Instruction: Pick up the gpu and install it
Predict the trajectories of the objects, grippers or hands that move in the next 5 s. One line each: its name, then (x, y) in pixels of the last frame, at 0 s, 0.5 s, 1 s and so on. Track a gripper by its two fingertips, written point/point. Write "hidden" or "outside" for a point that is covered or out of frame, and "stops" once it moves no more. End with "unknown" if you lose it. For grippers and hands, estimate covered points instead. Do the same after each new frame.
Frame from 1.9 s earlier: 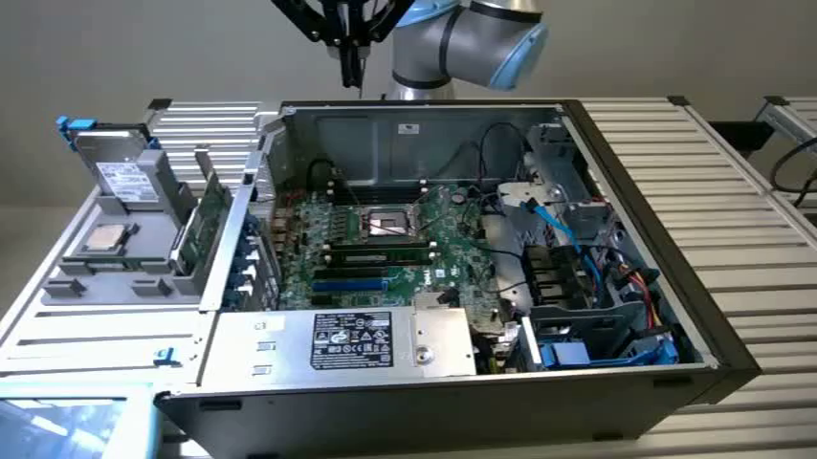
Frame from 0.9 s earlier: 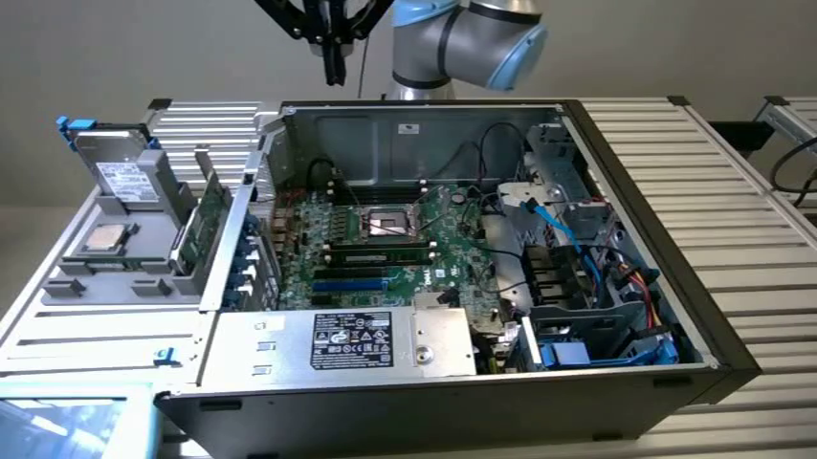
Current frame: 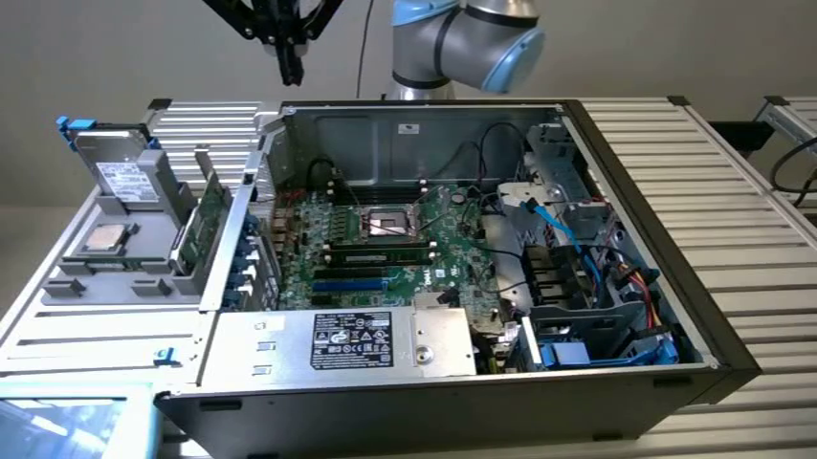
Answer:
gripper: (295, 77)/(293, 77) (273, 81)/(271, 81) (251, 85)/(249, 85) (230, 90)/(228, 90) (210, 95)/(208, 95) (190, 99)/(188, 99) (170, 104)/(169, 104) (159, 110)/(157, 110) (161, 118)/(160, 118) (165, 125)/(163, 125) (166, 129)/(164, 129)

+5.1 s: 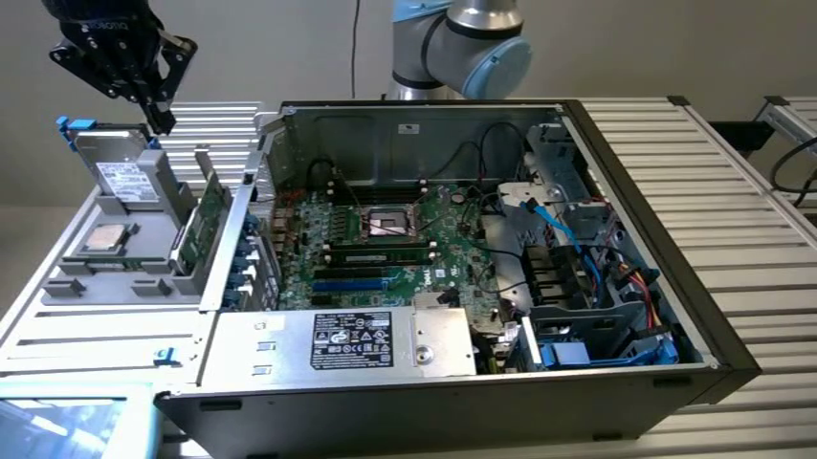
gripper: (166, 129)/(164, 129) (166, 129)/(164, 129) (166, 129)/(164, 129) (166, 129)/(164, 129) (172, 129)/(158, 129) (180, 129)/(149, 129) (176, 135)/(140, 135) (176, 142)/(140, 142) (176, 153)/(140, 153) (177, 163)/(141, 163) (179, 169)/(144, 169)

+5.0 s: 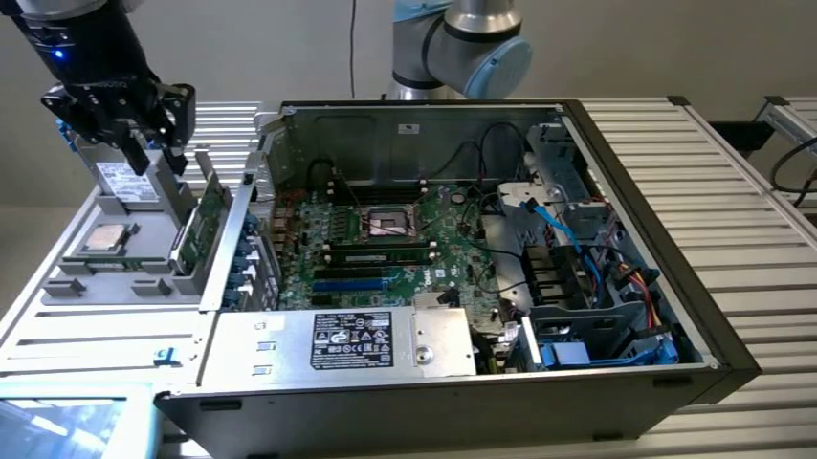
gripper: (179, 169)/(144, 169) (182, 176)/(147, 176) (184, 182)/(149, 182) (185, 188)/(151, 188) (186, 193)/(153, 193) (190, 197)/(156, 197) (194, 198)/(162, 198) (196, 202)/(164, 202) (197, 208)/(166, 207) (199, 211)/(168, 211) (201, 216)/(170, 216)

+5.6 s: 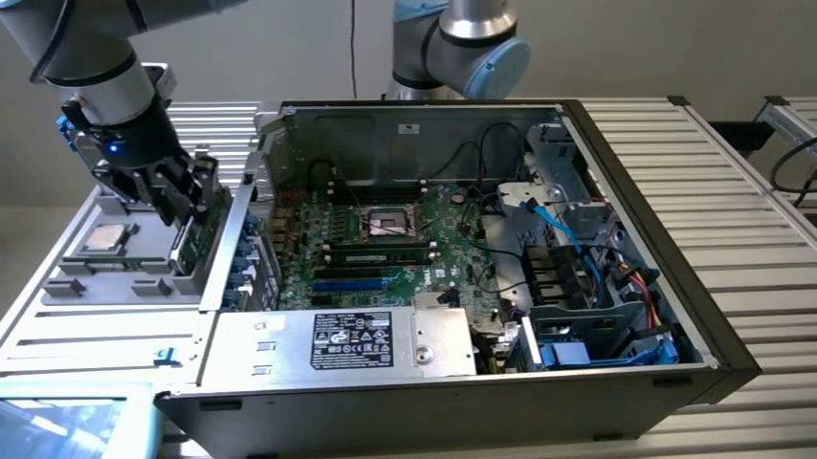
green graphics card: (198, 226) (198, 226) (198, 226) (198, 226) (198, 226) (197, 224) (195, 223) (194, 222) (188, 210) (180, 198) (174, 186)
gripper: (202, 221)/(171, 221) (206, 226)/(176, 225) (210, 229)/(180, 229) (211, 230)/(181, 229) (210, 230)/(182, 229) (204, 230)/(190, 230) (204, 230)/(190, 230) (201, 225)/(187, 224) (195, 213)/(181, 212) (190, 200)/(175, 200) (183, 186)/(168, 186)

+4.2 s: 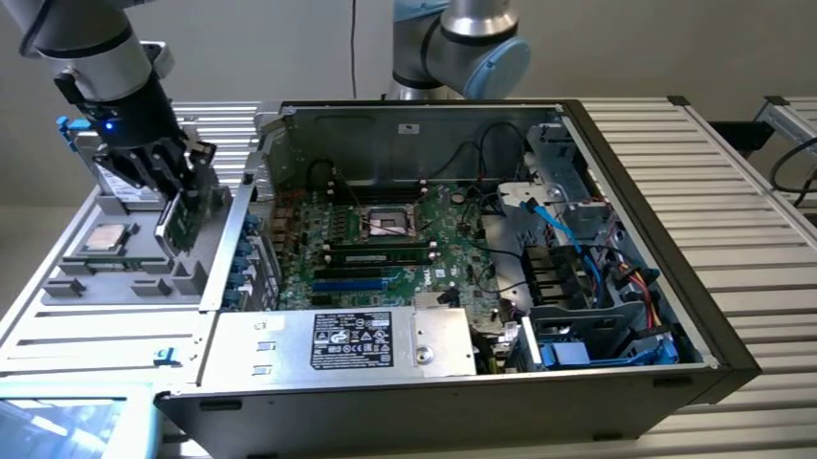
green graphics card: (184, 205) (177, 193) (172, 181) (167, 167) (163, 153) (168, 138) (179, 123) (195, 113) (216, 112) (237, 112) (258, 112)
gripper: (193, 208)/(178, 207) (187, 194)/(172, 194) (181, 181)/(165, 180) (176, 166)/(159, 165) (173, 150)/(157, 149) (177, 133)/(159, 132) (189, 115)/(171, 115) (205, 102)/(187, 101) (227, 101)/(208, 100) (248, 101)/(229, 100) (269, 101)/(251, 100)

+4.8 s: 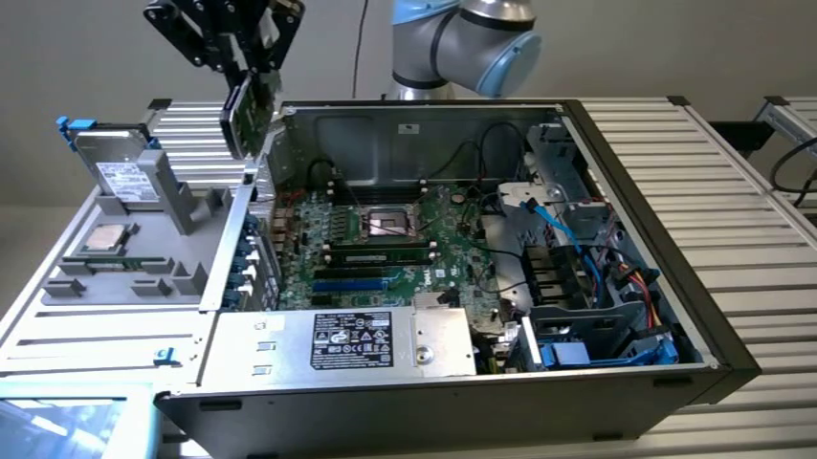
green graphics card: (250, 112) (271, 113) (291, 113) (311, 113) (332, 115) (353, 116) (372, 117) (388, 119) (391, 120) stops
gripper: (261, 101)/(242, 100) (282, 101)/(263, 100) (303, 101)/(284, 101) (322, 102)/(304, 101) (341, 102)/(323, 101) (362, 103)/(343, 102) (384, 105)/(365, 104) (395, 106)/(376, 105) stops

